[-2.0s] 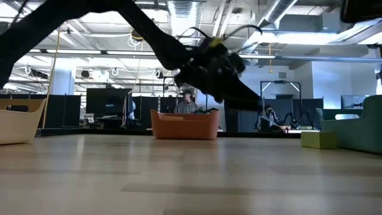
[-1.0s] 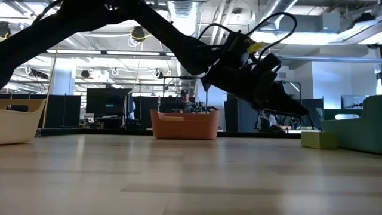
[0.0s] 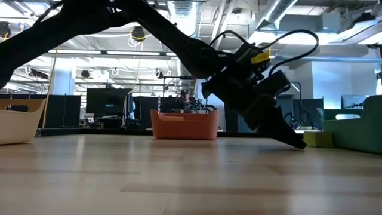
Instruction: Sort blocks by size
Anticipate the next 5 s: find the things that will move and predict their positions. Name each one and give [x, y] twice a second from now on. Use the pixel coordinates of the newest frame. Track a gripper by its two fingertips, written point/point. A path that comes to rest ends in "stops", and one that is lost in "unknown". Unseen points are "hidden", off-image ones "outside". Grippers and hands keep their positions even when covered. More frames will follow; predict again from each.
robot's left gripper: [299, 141]/[301, 141] [264, 107]/[264, 103] [222, 33]/[217, 25] [184, 16]/[176, 5] [146, 56]/[133, 47] [139, 63]/[125, 53] [138, 62]/[124, 53] [141, 61]/[127, 52] [144, 59]/[130, 50] [146, 58]/[133, 48] [146, 57]/[134, 48]
robot's right gripper: outside outside [312, 72]/[308, 66] [282, 78]/[286, 75] [289, 115]/[300, 112] [305, 132]/[321, 133] [296, 134]/[313, 137] [283, 131]/[300, 139] [295, 122]/[303, 127] [306, 128]/[312, 131] [307, 137]/[312, 137]

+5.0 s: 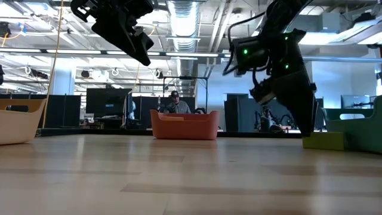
yellow rectangular block: [324, 140] [324, 140] [285, 129] [210, 102] [202, 98] [199, 96] [202, 109] hidden hidden hidden hidden
robot's left gripper: [146, 57]/[134, 48] [146, 57]/[133, 48] [141, 64]/[128, 57] [145, 67]/[134, 61] [136, 81]/[123, 74] [143, 82]/[127, 74] [147, 71]/[131, 60] [149, 68]/[135, 58] [136, 14]/[126, 3] [121, 6]/outside [119, 18]/[112, 9]
robot's right gripper: [307, 137]/[312, 137] [322, 151]/[324, 147] [286, 140]/[289, 140] [200, 100]/[205, 104] [191, 93]/[196, 96] [191, 91]/[195, 94] [190, 109]/[195, 112] [190, 89]/[197, 94] [207, 37]/[210, 45] [250, 7]/[246, 19] outside/[265, 13]

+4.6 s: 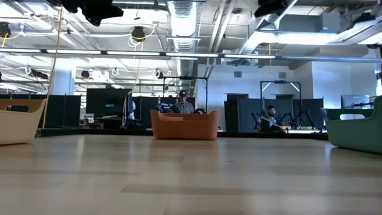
robot's left gripper: [121, 6]/outside [117, 18]/[110, 8] [109, 32]/[103, 23] [102, 35]/[96, 28] [98, 51]/[92, 45] [97, 59]/[90, 54] stops
robot's right gripper: [256, 3]/[252, 16] outside/[267, 12] [296, 4]/[280, 21] [312, 21]/[296, 35] [318, 38]/[305, 48] [313, 51]/[302, 59] [311, 53]/[302, 65] stops

